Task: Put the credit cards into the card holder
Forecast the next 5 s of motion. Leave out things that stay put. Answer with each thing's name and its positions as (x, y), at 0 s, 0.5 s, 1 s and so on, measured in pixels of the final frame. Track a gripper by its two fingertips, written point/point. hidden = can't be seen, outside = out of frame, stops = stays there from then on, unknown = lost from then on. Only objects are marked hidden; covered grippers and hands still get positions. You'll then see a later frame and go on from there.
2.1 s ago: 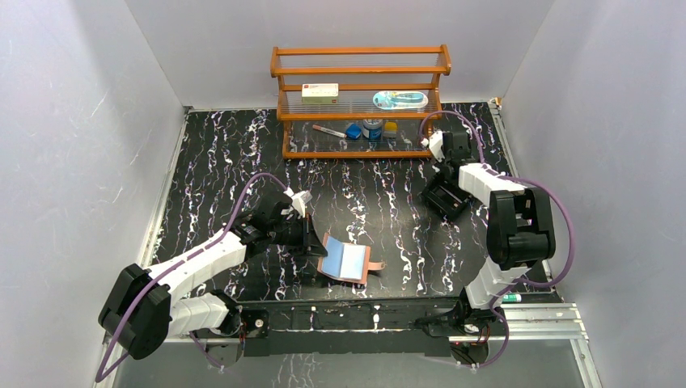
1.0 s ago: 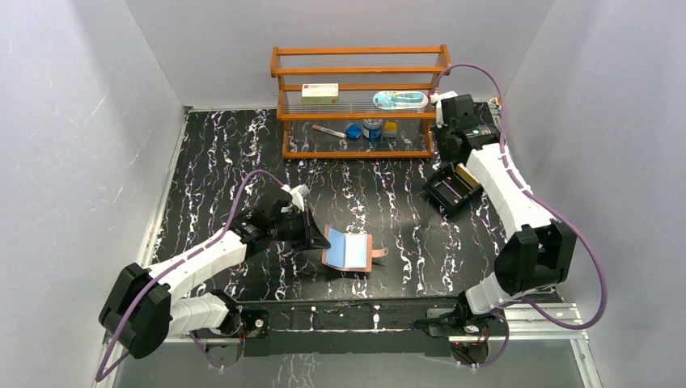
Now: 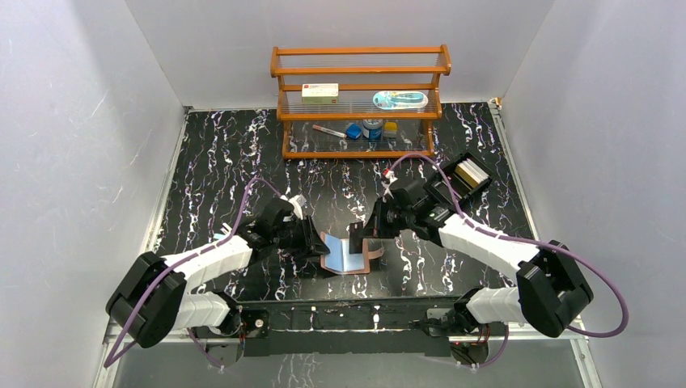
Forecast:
black credit card: (356, 238) (355, 250) (356, 251) (356, 252) (352, 250) (348, 252) (346, 254) (345, 256) (344, 257) (339, 258) (334, 258)
robot's left gripper: (323, 253)/(329, 251) (315, 257)/(323, 255) (313, 261)/(320, 259) stops
robot's right gripper: (361, 234)/(361, 234) (360, 247)/(360, 247) (363, 247)/(363, 247) (361, 248)/(361, 248) (357, 246)/(357, 246) (353, 248)/(353, 248) (352, 251)/(352, 251) (351, 253)/(351, 253) (350, 254)/(350, 254) (342, 253)/(342, 253) (340, 246)/(349, 248)

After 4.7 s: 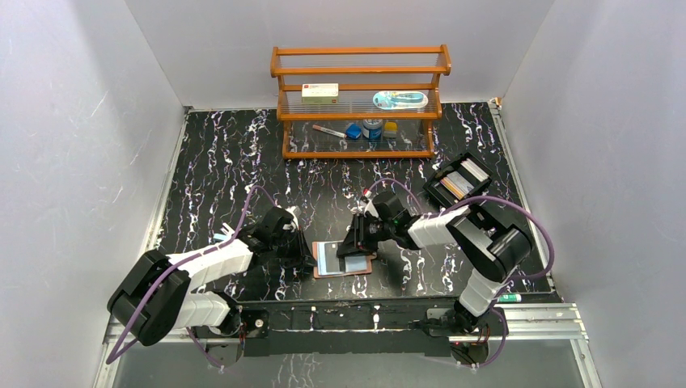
robot's left gripper: (315, 263)/(316, 263) (316, 262)/(318, 262) (316, 262)/(318, 262) (316, 263)/(317, 263) (319, 260)/(320, 259) (325, 257)/(331, 255) (325, 258)/(332, 255) (324, 259)/(335, 256) (328, 259)/(332, 258) stops

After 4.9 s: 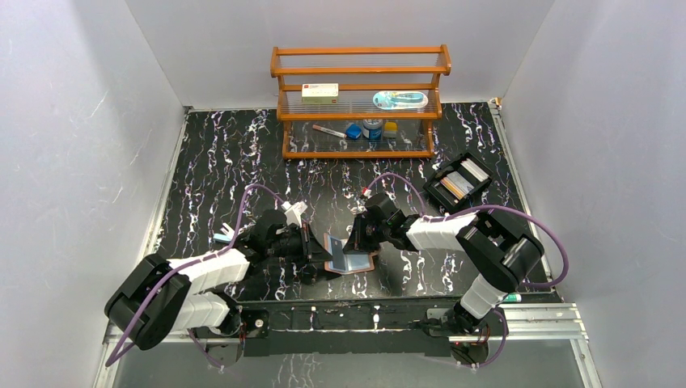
black credit card: (338, 254) (338, 254) (338, 254) (341, 254) (339, 252) (343, 252) (349, 251) (354, 251) (358, 254) stops
robot's right gripper: (343, 251)/(343, 251) (342, 251)/(342, 251) (342, 251)/(342, 251) (341, 252)/(341, 252) (350, 248)/(353, 248) (353, 251)/(355, 251) (349, 249)/(351, 249) (353, 248)/(356, 248) (387, 200)/(399, 199) (446, 169)/(462, 163) (461, 172)/(475, 164)

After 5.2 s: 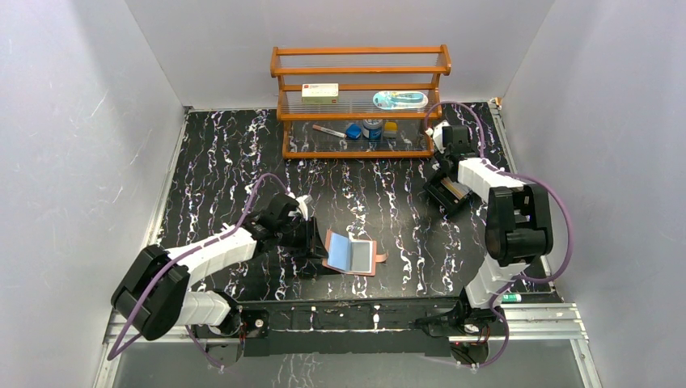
black credit card: hidden hidden hidden hidden (451, 147) (394, 185) (378, 186) (365, 201) (360, 210) (350, 231) (343, 257)
robot's left gripper: (320, 256)/(328, 255) (317, 256)/(325, 255) (316, 256)/(325, 255) (316, 257)/(324, 256) (309, 252)/(324, 250) (309, 227)/(330, 224) (323, 217)/(339, 212) (340, 209)/(351, 203) (352, 202)/(356, 199) (351, 206)/(352, 206) (343, 238)/(344, 237)
robot's right gripper: (462, 172)/(475, 164) (468, 175)/(477, 169) (472, 171)/(478, 166) (474, 171)/(476, 170) (471, 162)/(471, 162) (443, 150)/(443, 150) (390, 191)/(390, 191) (384, 188)/(384, 188) (369, 205)/(369, 205) (368, 213)/(370, 215) (370, 230)/(375, 232)

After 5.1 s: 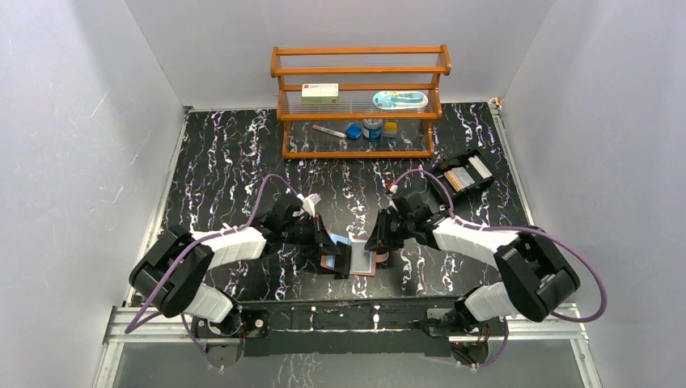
black credit card: (342, 260) (343, 259) (344, 258) (344, 256) (345, 253) (346, 254) (348, 254) (348, 255) (347, 255) (353, 255) (359, 254)
robot's left gripper: (339, 252)/(340, 251) (339, 251)/(340, 250) (340, 252)/(341, 251) (340, 250)/(341, 249) (341, 245)/(342, 245) (343, 248)/(344, 247) (344, 248)/(346, 248) (337, 244)/(346, 242) (342, 248)/(351, 246) (351, 253)/(359, 251) (350, 242)/(364, 239)
robot's right gripper: (365, 247)/(369, 247) (365, 250)/(366, 250) (364, 250)/(366, 250) (363, 249)/(365, 249) (364, 249)/(366, 249) (364, 249)/(366, 249) (368, 248)/(372, 249) (372, 256)/(377, 257) stops

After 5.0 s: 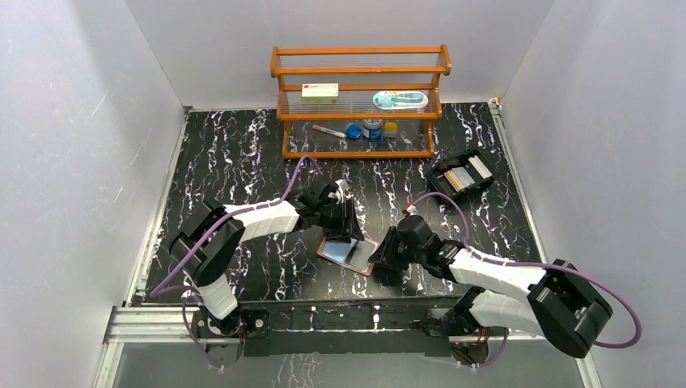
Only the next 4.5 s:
robot's left gripper: (351, 241)/(363, 239) (348, 250)/(363, 248) (358, 258)/(370, 256) (348, 250)/(364, 250) (348, 245)/(365, 246) (344, 248)/(361, 249) (348, 251)/(364, 250) (348, 241)/(365, 240) (323, 215)/(342, 216) (312, 239)/(330, 238)
robot's right gripper: (370, 259)/(375, 261) (370, 261)/(375, 264) (370, 260)/(374, 262) (368, 257)/(371, 259) (368, 257)/(370, 259) (367, 257)/(370, 259) (367, 257)/(369, 259) (381, 237)/(389, 239) (426, 177)/(439, 176) (454, 175)/(470, 171)

